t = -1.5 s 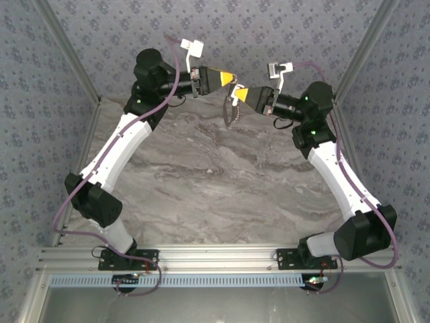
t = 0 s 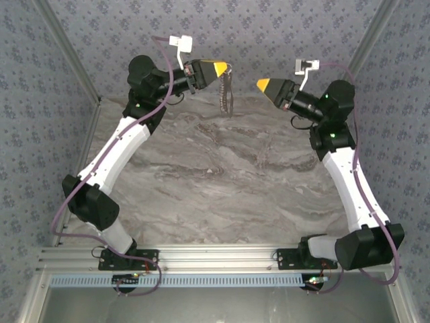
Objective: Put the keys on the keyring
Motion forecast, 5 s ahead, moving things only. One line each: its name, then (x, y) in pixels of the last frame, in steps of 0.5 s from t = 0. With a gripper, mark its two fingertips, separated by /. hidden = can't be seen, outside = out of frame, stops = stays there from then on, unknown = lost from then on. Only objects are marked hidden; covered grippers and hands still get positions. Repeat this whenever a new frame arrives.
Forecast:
metal keyring with loop holder: (226, 92) (226, 93) (226, 93) (228, 94) (230, 95) (230, 95) (230, 94) (231, 102) (232, 112) (233, 121) (233, 121)
black-headed silver key: (229, 82) (231, 82) (232, 81) (233, 82) (234, 83) (235, 84) (236, 85) (236, 93) (237, 103) (238, 112) (238, 112)
robot's left gripper: (225, 65)/(225, 65) (227, 64)/(227, 64) (228, 64)/(228, 64) (229, 65)/(229, 65) (230, 66)/(230, 66) (230, 67)/(230, 67) (230, 67)/(230, 67) (216, 65)/(218, 67) (221, 84)/(222, 86) (233, 94)/(233, 96) (233, 95)/(234, 96)
robot's right gripper: (258, 83)/(260, 85) (240, 64)/(240, 66) (235, 64)/(235, 66) (236, 65)/(237, 67) (238, 65)/(239, 67) (238, 66)/(237, 67) (235, 68)/(235, 68) (244, 76)/(244, 76) (242, 93)/(242, 93) (238, 97)/(238, 97) (238, 96)/(238, 96)

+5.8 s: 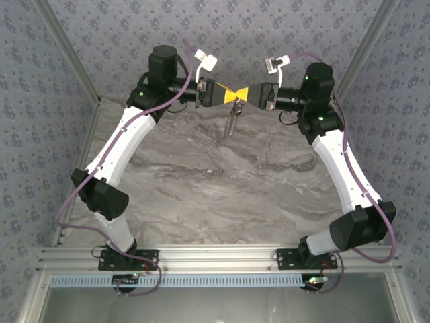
metal keyring with loop holder: (232, 120) (234, 110) (236, 99) (235, 96) (230, 100) (225, 97) (224, 95) (227, 94) (229, 95) (232, 98) (235, 104)
black-headed silver key: (238, 110) (239, 102) (240, 93) (239, 90) (236, 93) (229, 94) (232, 88) (234, 82) (234, 83) (236, 87) (242, 94)
robot's left gripper: (235, 97)/(235, 97) (236, 87)/(236, 87) (236, 75)/(236, 75) (236, 73)/(236, 73) (231, 73)/(231, 73) (230, 74)/(230, 74) (229, 70)/(229, 70) (229, 65)/(229, 65) (229, 64)/(229, 64) (229, 65)/(229, 65) (221, 69)/(224, 71)
robot's right gripper: (238, 94)/(238, 94) (256, 82)/(256, 85) (247, 81)/(245, 83) (241, 84)/(240, 84) (240, 88)/(240, 89) (229, 90)/(229, 91) (245, 92)/(246, 93) (252, 70)/(252, 71) (237, 64)/(237, 65) (235, 65)/(235, 65) (243, 79)/(243, 79)

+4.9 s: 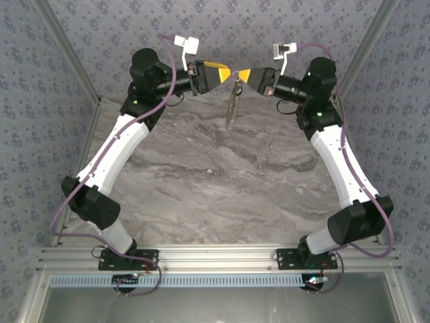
metal keyring with loop holder: (234, 101) (237, 113) (236, 125) (235, 127) (236, 123) (236, 120) (237, 120) (236, 118) (235, 120) (236, 116) (237, 110)
black-headed silver key: (239, 90) (244, 106) (242, 119) (241, 117) (241, 114) (241, 113) (243, 112) (242, 109) (241, 111) (241, 106) (242, 101)
robot's left gripper: (226, 68)/(228, 71) (217, 73)/(220, 77) (232, 95)/(234, 97) (236, 99)/(237, 101) (237, 99)/(238, 102) (237, 99)/(238, 101) (228, 89)/(230, 91) (234, 93)/(236, 95) (238, 94)/(239, 95) (239, 93)/(239, 93) (238, 84)/(238, 84)
robot's right gripper: (240, 74)/(240, 74) (246, 96)/(246, 96) (242, 104)/(243, 104) (241, 102)/(241, 102) (242, 99)/(242, 99) (242, 98)/(243, 98) (243, 96)/(243, 96) (242, 94)/(242, 94) (241, 95)/(242, 95) (243, 93)/(246, 93) (255, 89)/(257, 90)

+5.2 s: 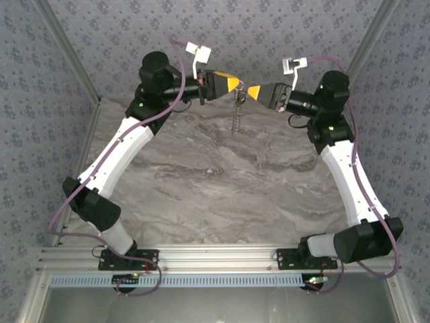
metal keyring with loop holder: (238, 108) (234, 108) (235, 108) (227, 106) (223, 102) (236, 107) (233, 105) (232, 102) (233, 101) (235, 105) (240, 118)
black-headed silver key: (243, 98) (240, 99) (242, 102) (236, 103) (229, 103) (240, 95) (238, 91) (236, 89) (236, 90) (241, 95) (247, 107)
robot's left gripper: (238, 81)/(238, 81) (237, 80)/(237, 80) (236, 80)/(236, 80) (234, 81)/(234, 81) (232, 80)/(232, 80) (233, 79)/(233, 79) (233, 76)/(233, 76) (232, 71)/(232, 71) (232, 71)/(232, 71) (230, 74)/(232, 75) (226, 80)/(230, 85)
robot's right gripper: (249, 90)/(251, 91) (242, 96)/(242, 96) (245, 97)/(245, 97) (237, 102)/(237, 102) (231, 99)/(231, 99) (252, 103)/(255, 105) (253, 79)/(254, 79) (243, 72)/(244, 73) (235, 74)/(236, 74) (239, 78)/(240, 78) (248, 95)/(248, 95)

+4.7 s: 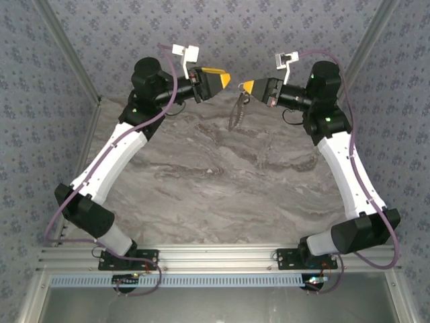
metal keyring with loop holder: (237, 109) (242, 124) (241, 122) (238, 121) (237, 121) (242, 117) (240, 110) (241, 105) (240, 99) (237, 98) (234, 98)
black-headed silver key: (246, 100) (248, 112) (245, 113) (243, 112) (243, 112) (248, 108) (249, 100) (247, 95) (245, 94) stops
robot's left gripper: (225, 74)/(229, 77) (228, 86)/(232, 91) (234, 94)/(236, 97) (237, 98)/(238, 99) (240, 98)/(240, 98) (243, 94)/(243, 94) (243, 85)/(243, 85) (243, 79)/(243, 79) (241, 76)/(241, 76) (239, 76)/(239, 76) (237, 74)/(237, 74)
robot's right gripper: (244, 86)/(245, 86) (247, 98)/(248, 98) (243, 99)/(243, 99) (241, 98)/(241, 98) (241, 97)/(241, 97) (256, 88)/(257, 90) (260, 89)/(260, 90) (250, 92)/(250, 93) (243, 96)/(243, 96) (244, 98)/(244, 98) (236, 98)/(237, 99)

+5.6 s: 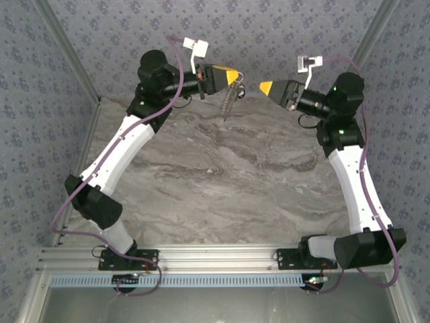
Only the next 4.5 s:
metal keyring with loop holder: (231, 98) (236, 102) (242, 106) (236, 103) (241, 114) (245, 129) (241, 130) (235, 126) (236, 126) (232, 127)
black-headed silver key: (241, 92) (243, 94) (244, 94) (244, 96) (247, 104) (249, 118) (245, 123) (240, 120) (240, 118) (239, 116)
robot's left gripper: (237, 74)/(237, 74) (239, 78)/(239, 78) (239, 78)/(239, 78) (239, 78)/(239, 78) (230, 76)/(233, 80) (229, 88)/(231, 93) (232, 97)/(233, 101) (236, 103)/(237, 106) (238, 104)/(238, 106) (240, 101)/(240, 101)
robot's right gripper: (261, 86)/(262, 87) (248, 74)/(249, 75) (244, 78)/(245, 79) (243, 80)/(243, 81) (253, 86)/(253, 86) (245, 111)/(246, 111) (244, 111)/(244, 111) (241, 106)/(241, 105) (241, 103)/(241, 103) (243, 101)/(244, 100)

